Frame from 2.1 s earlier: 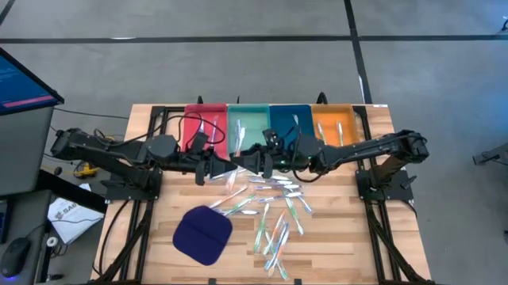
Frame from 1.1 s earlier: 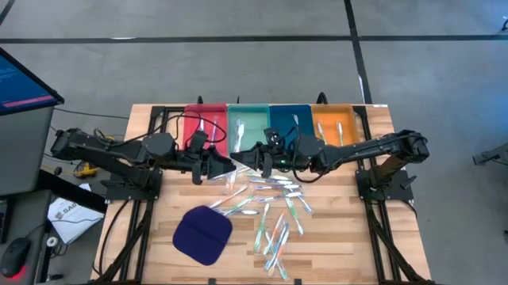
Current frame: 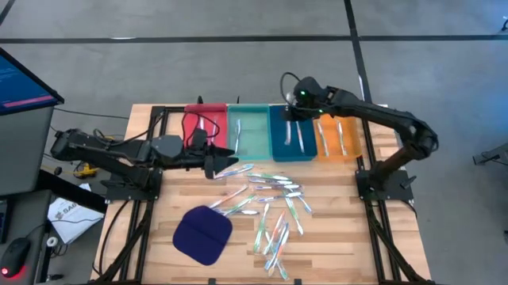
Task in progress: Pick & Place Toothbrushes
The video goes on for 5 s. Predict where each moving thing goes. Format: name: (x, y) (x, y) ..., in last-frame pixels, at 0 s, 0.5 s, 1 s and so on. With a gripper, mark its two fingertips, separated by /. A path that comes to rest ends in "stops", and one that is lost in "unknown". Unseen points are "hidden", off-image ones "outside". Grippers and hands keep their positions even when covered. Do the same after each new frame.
wrapped orange toothbrush: (288, 120) (286, 127) (279, 131) (279, 133) (284, 134) stops
robot's left gripper: (235, 151)/(239, 158) (234, 140)/(239, 146) (233, 138)/(238, 143) (231, 133)/(236, 139) (232, 134)/(236, 140) (231, 132)/(236, 138) (232, 136)/(236, 143) (234, 167)/(233, 177) (232, 174)/(231, 185) (232, 167)/(233, 177) (232, 165)/(233, 174)
robot's right gripper: (284, 118)/(285, 118) (282, 126)/(283, 126) (276, 130)/(277, 129) (276, 133)/(278, 132) (273, 133)/(282, 131) (271, 118)/(280, 115) (271, 117)/(279, 111) (281, 168)/(286, 158) (286, 199)/(286, 188) (281, 199)/(279, 193) (284, 202)/(282, 197)

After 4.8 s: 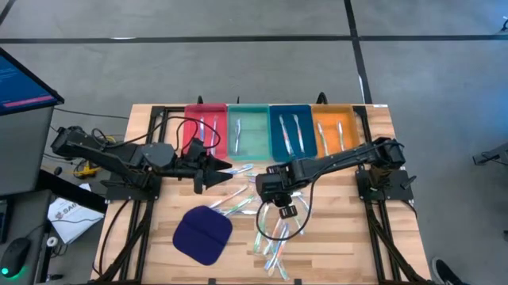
wrapped purple toothbrush: (279, 197) (279, 197) (279, 197) (279, 197) (279, 197) (279, 196) (280, 194) (280, 189) (274, 173) (268, 158) (264, 147)
robot's left gripper: (232, 166)/(233, 175) (233, 163)/(236, 172) (242, 168)/(245, 176) (243, 166)/(245, 174) (243, 166)/(245, 174) (243, 166)/(245, 173) (243, 165)/(245, 173) (243, 160)/(245, 168) (240, 155)/(242, 164) stops
robot's right gripper: (275, 200)/(274, 195) (287, 203)/(285, 197) (283, 202)/(280, 194) (283, 200)/(281, 192) (285, 201)/(282, 194) (285, 200)/(284, 196) (284, 197)/(284, 196) (280, 193)/(280, 192) (275, 179)/(275, 178) (268, 161)/(268, 160) (262, 148)/(263, 148)

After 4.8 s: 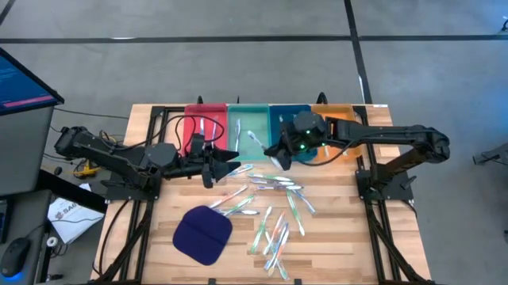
wrapped purple toothbrush: (265, 150) (262, 142) (258, 135) (255, 132) (253, 130) (250, 128) (243, 128) (239, 129) stops
robot's left gripper: (239, 154)/(241, 163) (239, 155)/(241, 164) (239, 153)/(241, 162) (242, 144)/(243, 151) (245, 141)/(245, 148) (245, 141)/(245, 148) (246, 137)/(247, 143) (247, 140)/(247, 146) (247, 145)/(247, 147) stops
robot's right gripper: (264, 153)/(264, 152) (258, 143)/(258, 143) (255, 137)/(255, 137) (252, 137)/(251, 137) (246, 134)/(246, 134) (247, 129)/(247, 129) (242, 127)/(242, 127) (235, 130)/(235, 130) (235, 131)/(235, 130) (235, 131)/(235, 130) (238, 129)/(239, 126)

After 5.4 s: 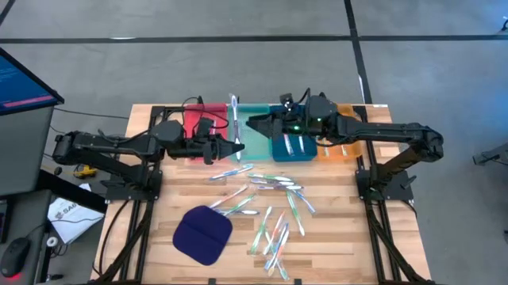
wrapped purple toothbrush: (236, 129) (240, 121) (259, 118) (260, 115) (260, 123) (260, 123) (263, 122) (263, 126) (264, 129) (263, 129) (259, 131)
robot's left gripper: (245, 145)/(245, 146) (245, 134)/(245, 134) (263, 133)/(264, 133) (263, 124)/(264, 124) (262, 134)/(263, 134) (262, 137)/(263, 137) (265, 134)/(266, 134) (263, 135)/(264, 135) stops
robot's right gripper: (246, 122)/(249, 118) (260, 128)/(265, 124) (273, 139)/(278, 133) (294, 138)/(298, 130) (297, 135)/(302, 126) (298, 130)/(303, 122) stops

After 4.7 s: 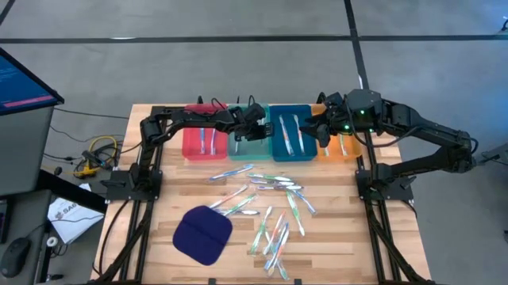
robot's left gripper: (263, 138)/(266, 137) (262, 138)/(268, 137) (264, 123)/(269, 122) (266, 117)/(270, 118) (271, 140)/(272, 143) (274, 150)/(274, 153) (268, 166)/(267, 170) (243, 176)/(243, 181) (230, 180)/(230, 184) (235, 177)/(235, 181) (237, 175)/(237, 178)
robot's right gripper: (299, 128)/(305, 120) (299, 128)/(305, 120) (299, 128)/(305, 120) (300, 130)/(306, 122) (302, 133)/(307, 124) (300, 132)/(305, 121) (284, 129)/(288, 120) (264, 138)/(269, 131) (288, 166)/(295, 158) (295, 188)/(300, 178) (292, 197)/(296, 186)

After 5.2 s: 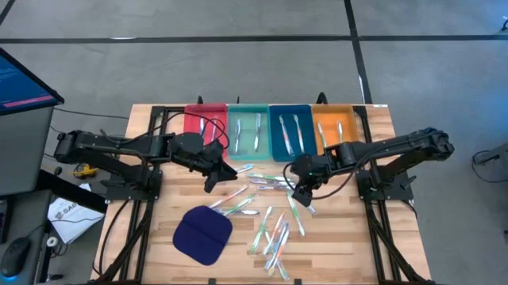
robot's right gripper: (292, 197)/(297, 186) (296, 204)/(301, 193) (295, 217)/(301, 206) (292, 212)/(302, 204) (291, 218)/(300, 210) (290, 217)/(300, 209) (289, 214)/(299, 207) (287, 217)/(297, 210) (289, 217)/(299, 210) (289, 217)/(297, 211) (293, 216)/(297, 212)

